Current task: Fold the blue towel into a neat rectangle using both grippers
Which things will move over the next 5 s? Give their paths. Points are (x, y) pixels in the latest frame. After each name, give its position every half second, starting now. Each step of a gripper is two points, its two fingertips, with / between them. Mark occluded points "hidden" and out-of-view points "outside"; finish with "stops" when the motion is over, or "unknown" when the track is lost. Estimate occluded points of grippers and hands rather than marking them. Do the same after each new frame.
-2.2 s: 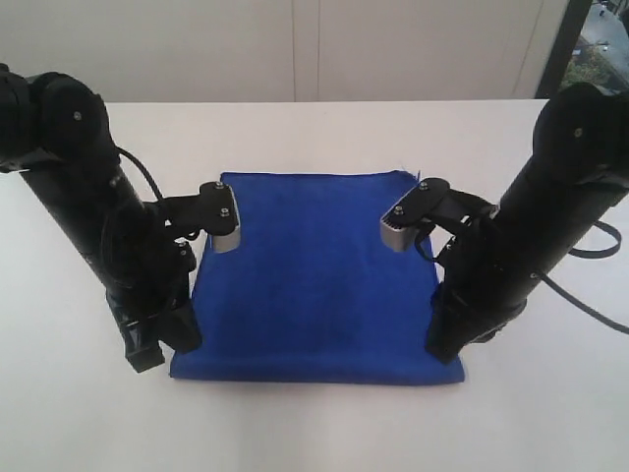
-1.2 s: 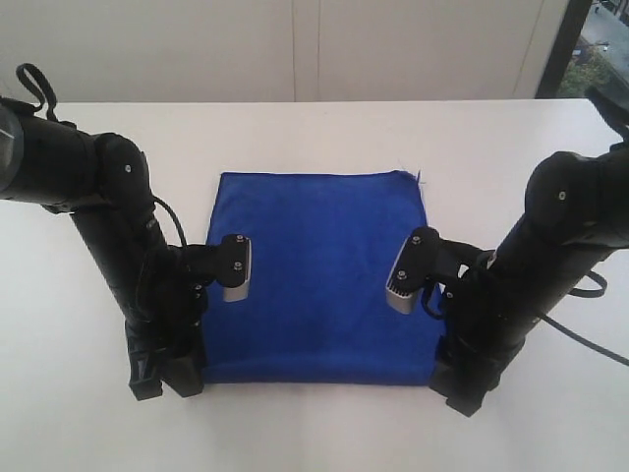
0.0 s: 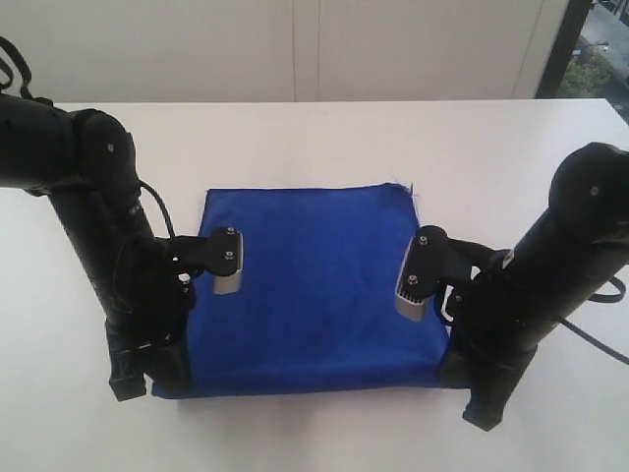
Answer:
blue towel: (311, 293) (313, 289) (315, 271) (315, 254) (312, 238) (311, 226) (311, 227) (311, 232) stops
robot's left gripper: (180, 385)/(180, 390) (192, 344)/(193, 348) (213, 249)/(215, 253) (211, 190)/(213, 194) (217, 167)/(220, 171) (223, 165)/(225, 169) (220, 163)/(225, 170) (209, 158)/(232, 190) (203, 196)/(206, 197) (227, 212)/(230, 212) (227, 246)/(230, 246)
robot's right gripper: (443, 380)/(443, 379) (431, 338)/(431, 337) (431, 252)/(431, 251) (411, 205)/(412, 204) (403, 171)/(404, 171) (398, 173)/(399, 172) (392, 171)/(405, 158) (387, 175)/(410, 154) (402, 170)/(402, 170) (395, 196)/(395, 196) (392, 222)/(392, 222)

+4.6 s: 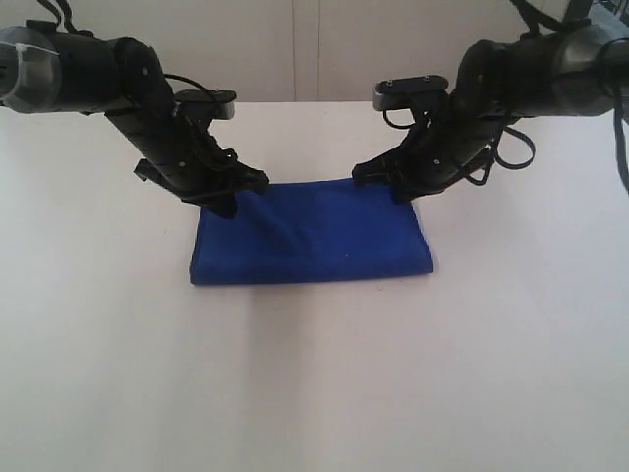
robot's left gripper: (232, 213)/(235, 213) (226, 246)/(229, 247) (215, 249)/(218, 249) (215, 248)/(218, 249) (216, 244)/(218, 245) (213, 242)/(216, 243) (176, 204)/(179, 205) (24, 212)/(28, 212) outside stops
robot's right gripper: (393, 200)/(393, 200) (392, 228)/(393, 228) (395, 231)/(396, 231) (397, 236)/(397, 236) (398, 241)/(398, 241) (397, 231)/(398, 231) (407, 186)/(407, 186) (504, 195)/(504, 195) outside outside outside

